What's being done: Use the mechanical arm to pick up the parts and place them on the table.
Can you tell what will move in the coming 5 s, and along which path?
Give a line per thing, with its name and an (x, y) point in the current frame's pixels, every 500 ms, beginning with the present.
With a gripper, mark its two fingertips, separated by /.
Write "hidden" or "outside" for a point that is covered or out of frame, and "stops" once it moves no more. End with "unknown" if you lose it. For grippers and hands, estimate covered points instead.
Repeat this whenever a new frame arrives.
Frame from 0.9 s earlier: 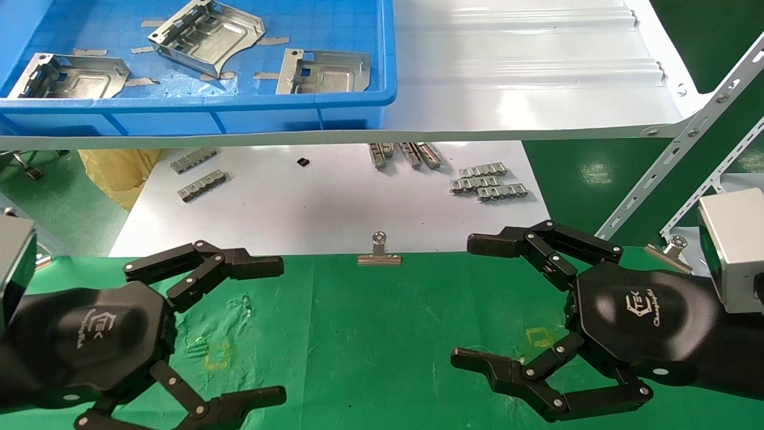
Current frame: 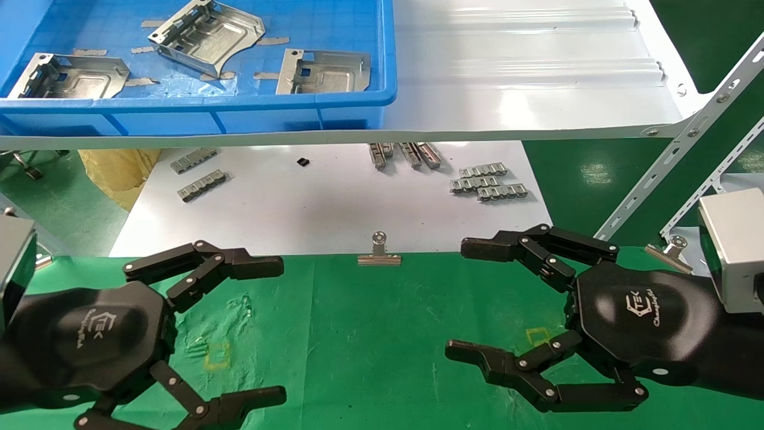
silver stamped metal bracket: (208, 37) (208, 37) (208, 37) (208, 37) (208, 37) (208, 37) (211, 35) (216, 33) (220, 31) (274, 54) (275, 207)
left gripper: (283, 266)/(285, 394) (283, 266)/(285, 394) (283, 266)/(285, 394) (283, 266)/(285, 394) (266, 74)/(291, 174) (207, 5)/(231, 25) (195, 3)/(213, 6) (198, 6)/(208, 11) (200, 9)/(204, 17) (275, 9)/(278, 19) (289, 147)/(299, 164)
right gripper: (462, 247)/(446, 350) (448, 264)/(436, 322) (441, 283)/(437, 300) (441, 286)/(439, 295) (441, 287)/(439, 294) (441, 287)/(439, 294) (447, 276)/(442, 310) (456, 262)/(446, 330) (464, 248)/(449, 351) (467, 244)/(451, 357) (468, 244)/(451, 357)

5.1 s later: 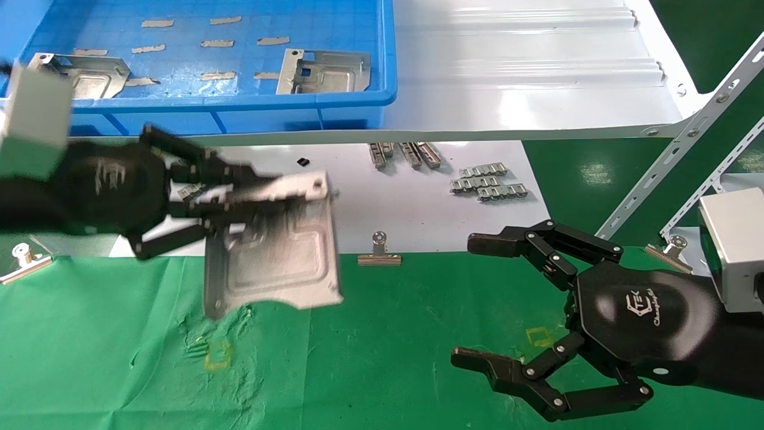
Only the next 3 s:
silver stamped metal bracket: (272, 244) (222, 354) (211, 357) (209, 351) stops
left gripper: (288, 182)/(300, 201) (242, 308)/(241, 325) (228, 314)/(227, 330) (234, 289)/(236, 319) (240, 272)/(245, 319) (245, 260)/(254, 322) (250, 251)/(260, 325)

